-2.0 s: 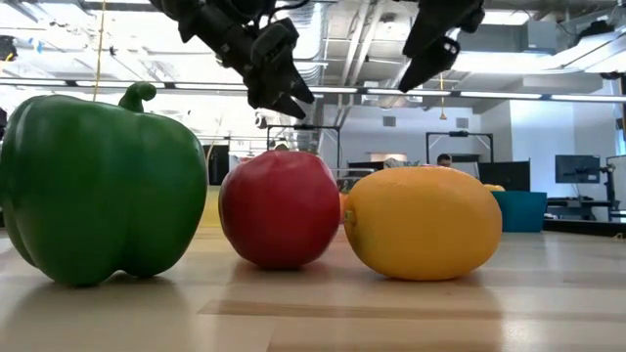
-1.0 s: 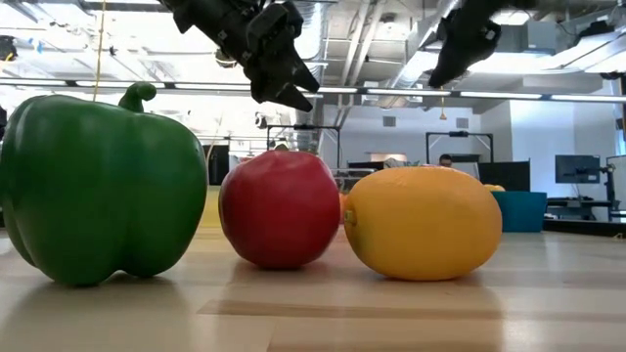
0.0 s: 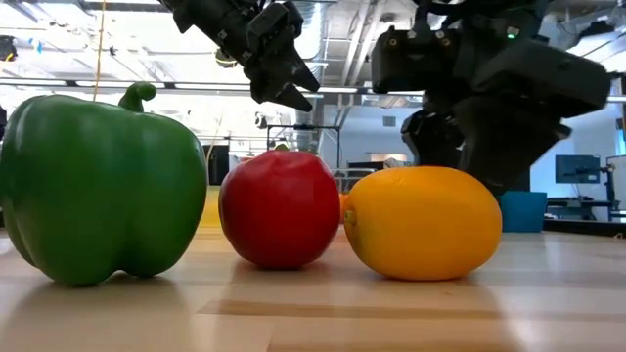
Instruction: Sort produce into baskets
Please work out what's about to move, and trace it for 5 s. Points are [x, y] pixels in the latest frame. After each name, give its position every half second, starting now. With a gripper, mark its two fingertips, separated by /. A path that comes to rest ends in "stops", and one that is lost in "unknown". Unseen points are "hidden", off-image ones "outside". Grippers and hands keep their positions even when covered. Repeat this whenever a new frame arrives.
robot's left gripper: [311, 109]/[317, 90] [310, 108]/[317, 89] [297, 73]/[299, 53] [290, 62]/[294, 44] [290, 63]/[294, 45] [289, 64]/[294, 47] [289, 64]/[294, 47] [292, 58]/[292, 35] [295, 49]/[292, 15] [294, 50]/[293, 11] [294, 43]/outside
robot's right gripper: [457, 223]/[420, 215] [430, 217]/[409, 212] [361, 112]/[361, 127] [318, 116]/[331, 122] [325, 176]/[341, 174] [313, 178]/[330, 177] [313, 178]/[332, 177] [312, 179]/[333, 177] [312, 179]/[333, 178] [320, 153]/[339, 152] [350, 77]/[366, 85]

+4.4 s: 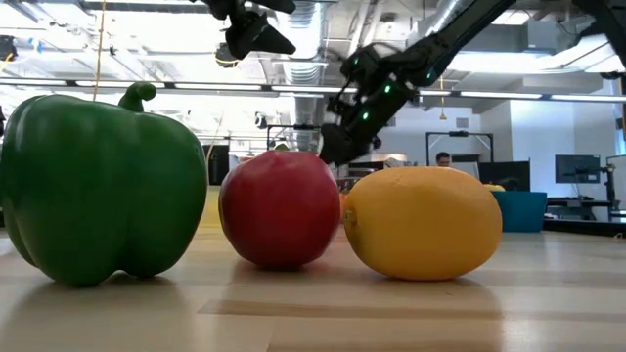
orange-red tomato: hidden hidden hidden hidden hidden hidden hidden [318, 176] [322, 130] [311, 146] [317, 163]
robot's left gripper: [294, 50]/[293, 12] [294, 46]/outside [289, 26]/outside [306, 89]/[296, 44] [300, 163]/[283, 132] [297, 170]/[279, 148] [294, 218]/[279, 212] [313, 197]/[308, 189] [311, 110]/[325, 104] [302, 147]/[320, 139] [308, 168]/[325, 164]
robot's right gripper: [316, 167]/[336, 165] [344, 87]/[360, 93] [379, 64]/[385, 80] [394, 40]/[390, 67] [400, 25]/[392, 58] stops

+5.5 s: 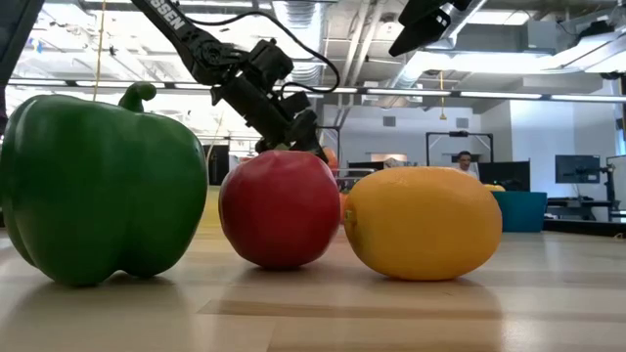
large red apple: [280, 209] [280, 209] [280, 209] [280, 209] [280, 209] [280, 209] [271, 208] [258, 208] stops
yellow lemon: [423, 223] [423, 223] [423, 223] [423, 223] [423, 223] [418, 223] [394, 201] [337, 125] [278, 64] [246, 93] [213, 129]
robot's left gripper: [307, 167]/[326, 164] [306, 166]/[324, 165] [303, 113]/[319, 108] [277, 89]/[286, 74] [281, 87]/[287, 70] [283, 83]/[285, 65] [284, 82]/[285, 65] [271, 67]/[270, 53] [226, 34]/[224, 9] [212, 20]/outside [212, 25]/[213, 2]
robot's right gripper: [400, 23]/[392, 56] [401, 17]/[394, 55] [407, 42]/[392, 77] [419, 141]/[397, 161] [464, 90]/[413, 164] [500, 190]/[418, 238] [441, 227]/[399, 253] [371, 95]/[358, 146] [255, 46]/[265, 68] [236, 99]/[252, 113] [196, 130]/[215, 142]

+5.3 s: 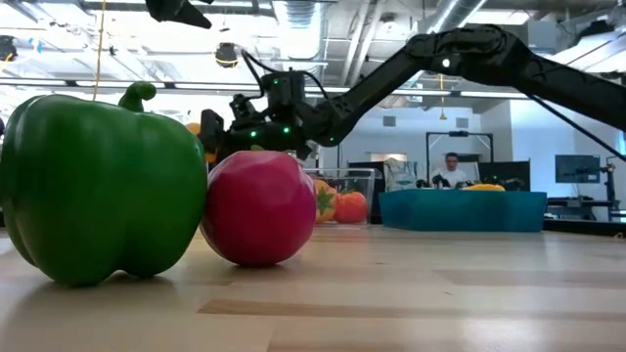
green bell pepper: [103, 188] [103, 188] [103, 188] [103, 188] [103, 188] [102, 187] [100, 185] [99, 185] [99, 185] [90, 183] [76, 179]
robot's left gripper: [212, 27]/[214, 4] [212, 28]/[214, 5] [214, 24]/outside [215, 28]/outside [181, 55]/outside [128, 141]/[22, 41] [144, 153]/[68, 35] [197, 129]/[144, 4] [188, 101]/outside [167, 130]/outside [163, 135]/outside
robot's right gripper: [188, 142]/[207, 155] [185, 143]/[210, 158] [198, 119]/[222, 133] [272, 39]/[286, 54] [337, 12]/[343, 35] [351, 20]/[354, 44] [352, 13]/[353, 39] [354, 12]/[353, 39] [360, 16]/[359, 43] stops

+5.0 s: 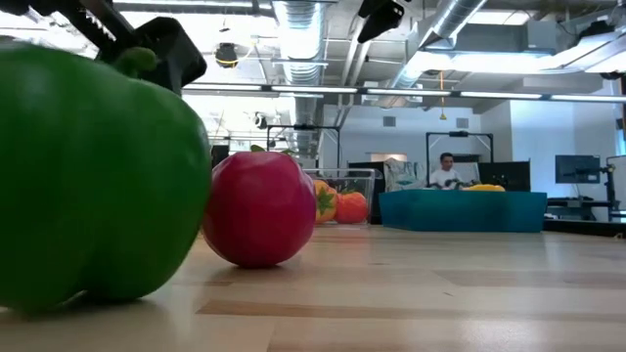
green bell pepper: [76, 179] [66, 181] [64, 181] [73, 181] [103, 180] [151, 99] [263, 20] [353, 24] [397, 82] [432, 158] [429, 166]
robot's left gripper: [163, 135]/outside [165, 126]/outside [161, 121]/outside [152, 154]/outside [185, 163]/outside [206, 149]/[113, 85] outside [345, 19]/outside [379, 83]/[397, 73] [420, 149]/[441, 146] [417, 158]/[441, 157]
robot's right gripper: [360, 16]/[360, 43] [361, 16]/[360, 43] [364, 18]/[364, 45] [365, 19]/[364, 46] [371, 15]/[369, 43] outside/[396, 3] outside outside/[414, 14] outside outside outside

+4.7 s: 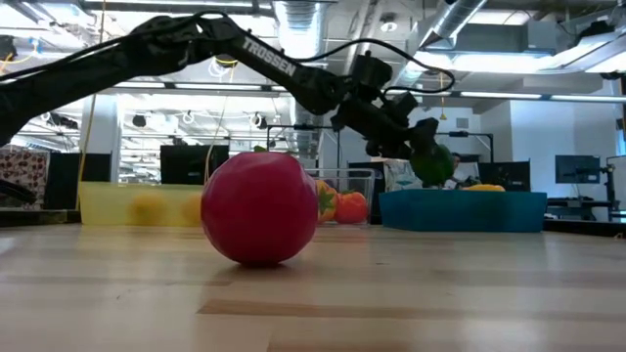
green bell pepper: [432, 163] [427, 167] [422, 167] [422, 171] [422, 171] [423, 206] stops
robot's left gripper: [423, 154]/[444, 153] [416, 160]/[439, 162] [410, 157]/[435, 161] [412, 158]/[436, 164] [411, 161]/[436, 167] [392, 159]/[422, 169] [408, 140]/[437, 149] [386, 127]/[408, 136] [369, 111]/[386, 115] [305, 73]/[317, 69] [244, 80]/[256, 69]
robot's right gripper: outside outside outside outside outside outside outside outside outside outside outside/[378, 25]

